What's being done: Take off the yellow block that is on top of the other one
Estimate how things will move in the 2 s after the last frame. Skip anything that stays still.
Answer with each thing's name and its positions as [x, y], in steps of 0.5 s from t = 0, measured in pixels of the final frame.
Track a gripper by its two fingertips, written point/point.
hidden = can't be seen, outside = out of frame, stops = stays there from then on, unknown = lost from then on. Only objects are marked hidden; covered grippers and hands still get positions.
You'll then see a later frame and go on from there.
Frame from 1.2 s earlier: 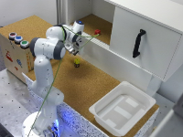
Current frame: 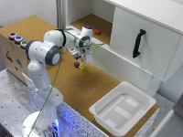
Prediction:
gripper: [82, 61]/[82, 61] [80, 60]/[80, 60] [80, 60]/[76, 56] [81, 62]/[75, 57] [83, 66]/[76, 62]

